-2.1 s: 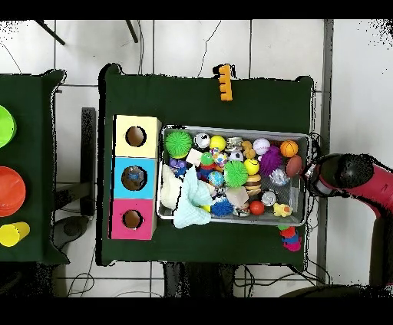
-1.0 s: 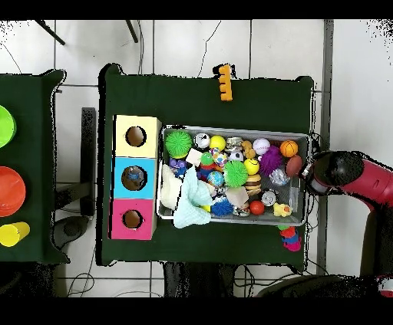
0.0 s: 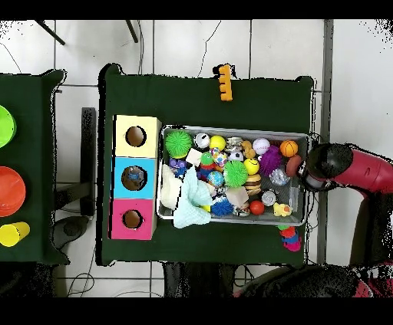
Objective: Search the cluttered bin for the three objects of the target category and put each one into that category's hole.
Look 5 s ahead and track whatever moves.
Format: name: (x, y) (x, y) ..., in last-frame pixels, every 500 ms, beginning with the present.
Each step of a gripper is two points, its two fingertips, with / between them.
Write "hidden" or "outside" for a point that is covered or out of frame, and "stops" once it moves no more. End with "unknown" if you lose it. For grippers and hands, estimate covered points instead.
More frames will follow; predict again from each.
gripper: (310, 179)/(310, 179) (310, 179)/(310, 179) (310, 179)/(310, 179) (310, 178)/(310, 178) (310, 178)/(310, 178) (310, 178)/(310, 178) (310, 177)/(310, 177) (310, 177)/(310, 177) (309, 176)/(309, 176) (297, 164)/(297, 164) (289, 156)/(289, 156)

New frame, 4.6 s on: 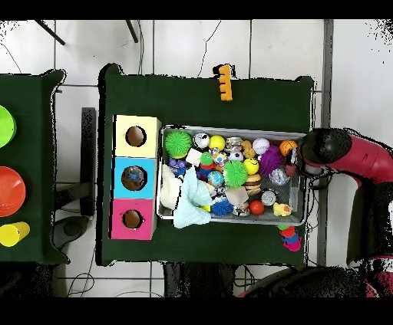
purple spiky ball: (270, 160) (270, 160) (267, 161) (267, 161) (268, 162) (269, 162) (268, 162) (267, 161) (268, 161) (269, 165) (270, 170)
orange toy basketball: (289, 148) (289, 148) hidden hidden hidden hidden hidden hidden hidden hidden (290, 168)
brown toy football: (293, 166) (293, 166) (293, 167) (293, 167) (292, 170) (290, 172) (291, 173) (291, 173) (291, 174) (291, 179) (292, 184)
crushed clear plastic bottle: (279, 177) (279, 177) (279, 177) (279, 177) (278, 178) (276, 182) (276, 181) (276, 180) (276, 181) (277, 183) (277, 185)
gripper: (297, 164)/(297, 164) (289, 156)/(289, 156) (272, 147)/(272, 147) (274, 145)/(274, 145) (279, 148)/(279, 148) (280, 149)/(280, 149) (277, 148)/(281, 149) (271, 147)/(281, 149) (272, 149)/(282, 151) (275, 160)/(285, 163) (277, 172)/(286, 175)

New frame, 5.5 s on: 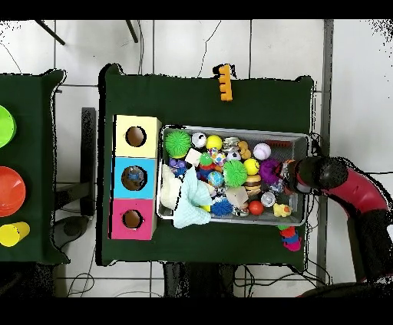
purple spiky ball: (270, 171) (270, 170) (272, 170) (273, 172) (281, 177) (290, 182) (297, 185) (298, 189) (297, 191) (281, 187) (256, 188)
orange toy basketball: (290, 168) (289, 167) (289, 165) (290, 165) (294, 167) (290, 164) (280, 159) (277, 153) stops
brown toy football: (292, 185) (291, 185) (292, 186) (292, 185) (295, 187) (295, 184) (291, 176) (291, 160) (291, 157) stops
gripper: (276, 172)/(285, 175) (277, 170)/(283, 172) (281, 170)/(281, 170) (281, 171)/(281, 171) (290, 175)/(290, 175) (303, 179)/(303, 179) (306, 182)/(306, 182) (307, 189)/(307, 189) (306, 189)/(306, 189) (289, 182)/(289, 182) (259, 183)/(259, 183)

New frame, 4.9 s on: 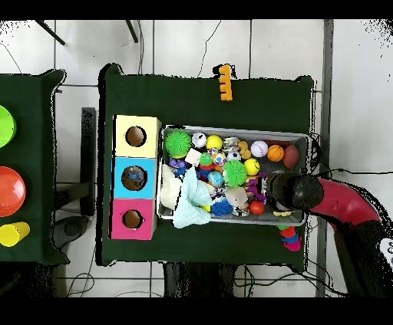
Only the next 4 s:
purple spiky ball: (258, 188) (250, 188) (245, 194) (249, 202) (257, 211) stops
red ball: (257, 207) (257, 207) hidden hidden (267, 208) (273, 208) stops
gripper: (265, 184)/(265, 184) (250, 178)/(250, 178) (238, 182)/(238, 182) (250, 195)/(250, 195) (266, 214)/(266, 214) (267, 216)/(267, 216) (265, 214)/(265, 214) stops

